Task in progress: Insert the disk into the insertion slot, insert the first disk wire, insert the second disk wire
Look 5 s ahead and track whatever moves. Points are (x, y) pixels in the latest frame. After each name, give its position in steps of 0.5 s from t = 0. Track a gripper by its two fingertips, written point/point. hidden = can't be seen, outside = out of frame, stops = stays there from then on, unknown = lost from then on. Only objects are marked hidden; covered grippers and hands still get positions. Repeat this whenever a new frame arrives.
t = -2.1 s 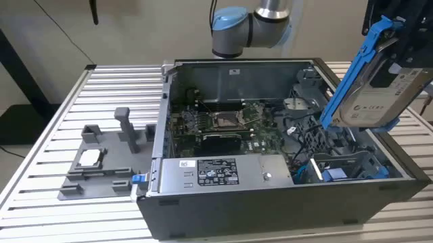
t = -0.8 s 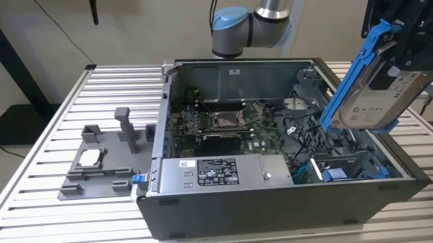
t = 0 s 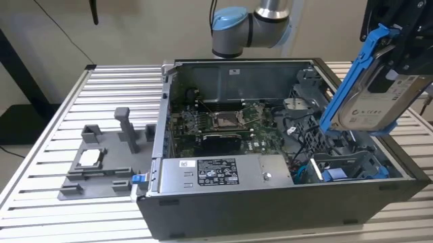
hard disk in blue caddy: (384, 86) (384, 90) (385, 95) (389, 100) (394, 105) (398, 110) (397, 114) (394, 117) (392, 117) (389, 117) (385, 120)
gripper: (365, 80)/(375, 90) (364, 83)/(374, 93) (365, 87)/(375, 98) (369, 91)/(379, 101) (374, 97)/(385, 108) (379, 103)/(390, 115) (379, 108)/(391, 120) (376, 109)/(387, 121) (373, 109)/(384, 121) (371, 108)/(381, 121) (368, 111)/(378, 123)

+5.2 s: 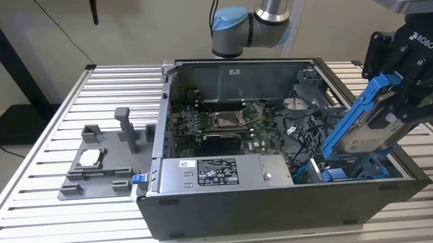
hard disk in blue caddy: (383, 121) (380, 124) (377, 127) (373, 130) (372, 131) (370, 132) (369, 133) (368, 135) (368, 136) (368, 138) (369, 140)
gripper: (366, 113)/(376, 125) (363, 117)/(372, 129) (360, 120)/(369, 132) (358, 122)/(367, 134) (358, 123)/(366, 135) (357, 123)/(365, 135) (356, 124)/(364, 136) (355, 126)/(363, 138) (353, 128)/(361, 140) (354, 130)/(362, 141) (357, 132)/(366, 143)

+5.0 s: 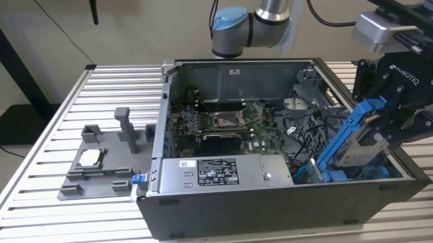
hard disk in blue caddy: (369, 140) (366, 136) (365, 136) (363, 139) (361, 142) (359, 145) (348, 161) (338, 176) stops
gripper: (357, 132)/(366, 143) (353, 127)/(361, 138) (353, 127)/(361, 138) (352, 129)/(360, 140) (349, 133)/(357, 144) (347, 136)/(355, 147) (347, 136)/(356, 147) (346, 132)/(359, 150) (349, 127)/(362, 145) (352, 121)/(366, 139) (351, 115)/(364, 133)

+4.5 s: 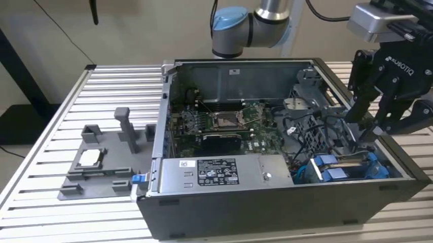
gripper: (352, 121)/(366, 139) (351, 115)/(364, 133) (359, 113)/(373, 131) (362, 113)/(376, 131) (361, 112)/(375, 130) (361, 114)/(374, 131) (361, 115)/(375, 131) (360, 116)/(374, 132) (358, 115)/(372, 132) (359, 117)/(370, 130) (363, 123)/(367, 127)

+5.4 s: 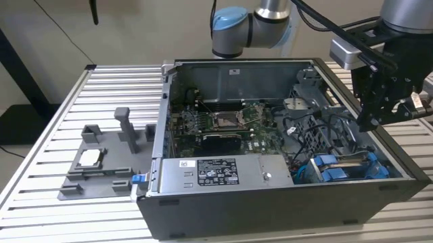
gripper: (364, 123)/(368, 128) (365, 125)/(369, 129) (365, 127)/(369, 131) (365, 130)/(369, 134) (363, 132)/(367, 136) (362, 133)/(365, 137) (360, 133)/(364, 138) (360, 135)/(363, 140) (360, 138)/(364, 142) (360, 141)/(364, 145) (359, 145)/(362, 149)

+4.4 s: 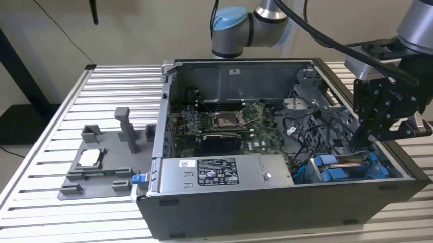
gripper: (360, 141)/(364, 145) (359, 144)/(362, 148) (359, 147)/(362, 151) (358, 149)/(361, 153) (358, 149)/(361, 154) (358, 150)/(362, 154) (358, 151)/(361, 155) stops

